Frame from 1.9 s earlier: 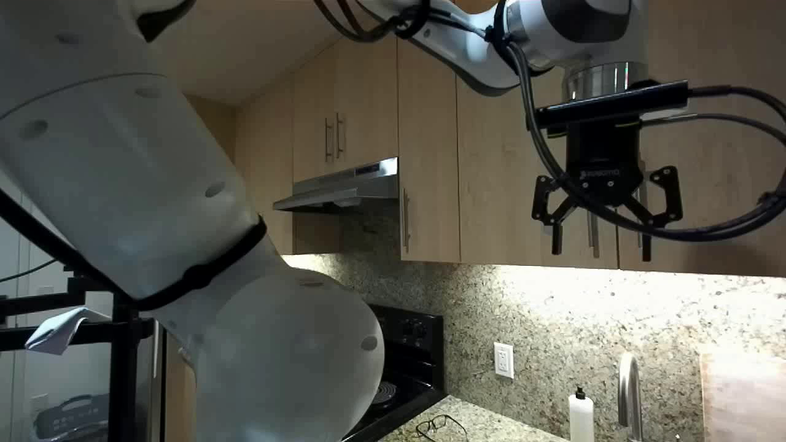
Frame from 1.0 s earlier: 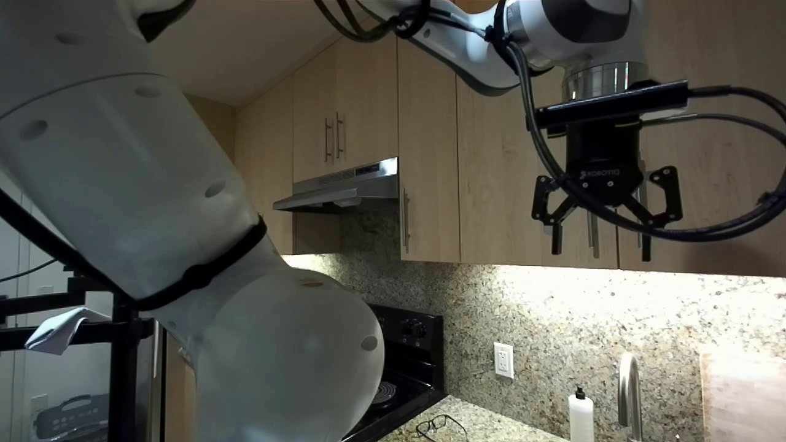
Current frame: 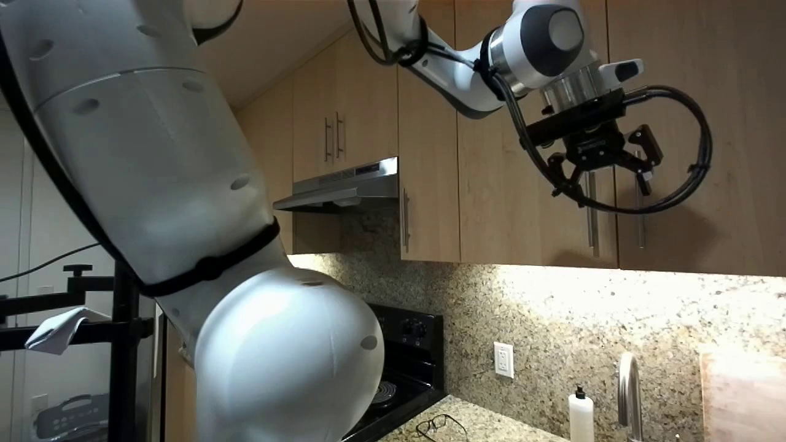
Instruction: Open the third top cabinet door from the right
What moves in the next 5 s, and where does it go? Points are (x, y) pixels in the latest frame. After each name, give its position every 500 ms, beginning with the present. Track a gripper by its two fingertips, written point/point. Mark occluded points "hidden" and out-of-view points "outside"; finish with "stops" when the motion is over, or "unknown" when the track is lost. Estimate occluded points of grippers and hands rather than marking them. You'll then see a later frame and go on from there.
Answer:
gripper: (644, 196)/(585, 206) (631, 192)/(584, 198) (633, 194)/(587, 200) (642, 196)/(605, 200) (652, 187)/(619, 194) (654, 187)/(622, 194) (669, 180)/(634, 188) (667, 179)/(632, 188) (684, 185)/(648, 195) (683, 186)/(648, 195) (675, 187)/(647, 193)

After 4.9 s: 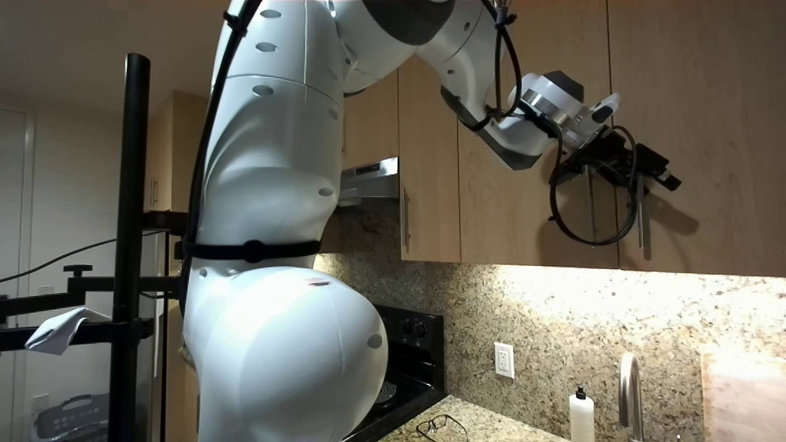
gripper: (675, 187)/(647, 193) (674, 188)/(648, 193) (677, 189)/(647, 193) (689, 187)/(649, 192) (694, 183)/(651, 190) (701, 182)/(654, 189) (715, 179)/(661, 186) (728, 178)/(669, 184) (747, 177)/(680, 181) (742, 177)/(677, 181) (726, 180)/(670, 183)

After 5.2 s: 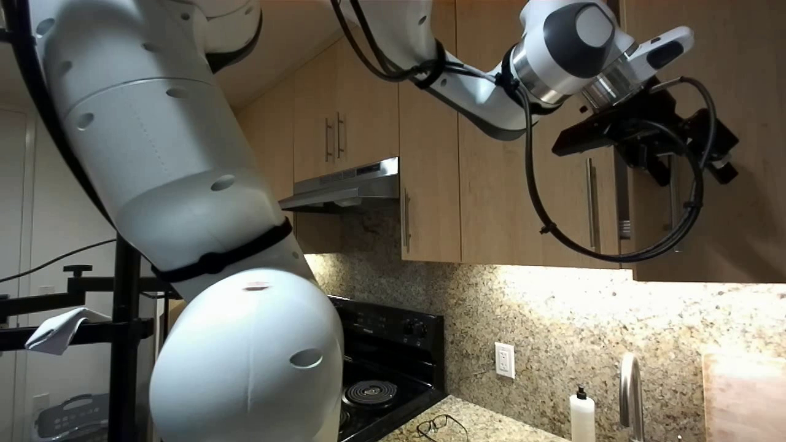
wooden cabinet door with metal handle: (709, 139) (711, 140) (715, 141) (721, 142) (726, 143) stops
gripper: (727, 180)/(671, 183) (736, 180)/(678, 181) (754, 178)/(690, 179) (784, 173)/(705, 175) outside outside outside outside (743, 74)/(616, 126) (588, 127)/(513, 158) (559, 143)/(501, 166)

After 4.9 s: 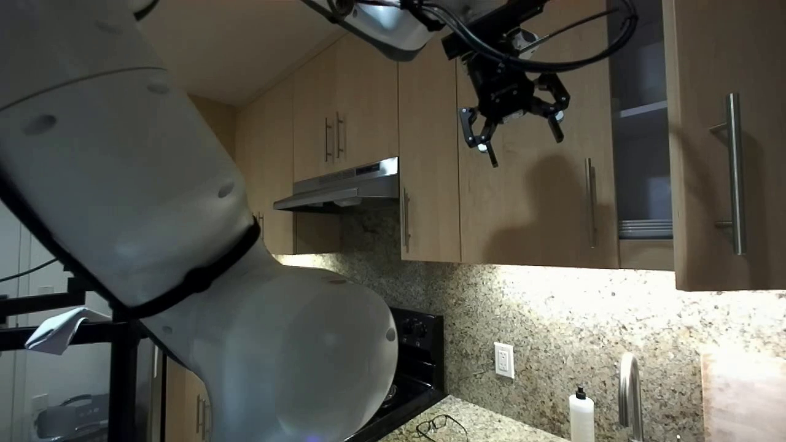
wooden cabinet door with metal handle: (727, 142) (727, 142) (728, 143) (729, 144) (733, 144) (764, 145) hidden hidden hidden hidden hidden
gripper: (559, 140)/(500, 164) (582, 150)/(532, 174) (629, 141)/(578, 167) (684, 120)/(629, 143) (705, 111)/(652, 129) (761, 88)/(698, 113) outside outside outside outside (699, 216)/(609, 227)

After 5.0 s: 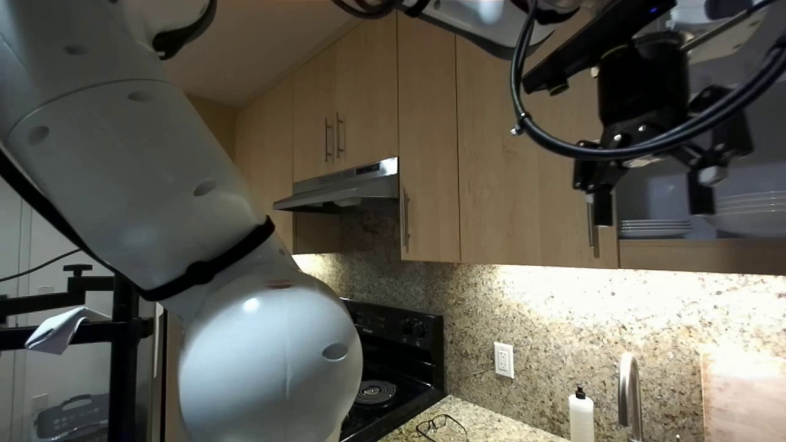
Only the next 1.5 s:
gripper: (699, 216)/(609, 227) (604, 208)/(537, 222) (595, 177)/(530, 195) (592, 181)/(526, 194)

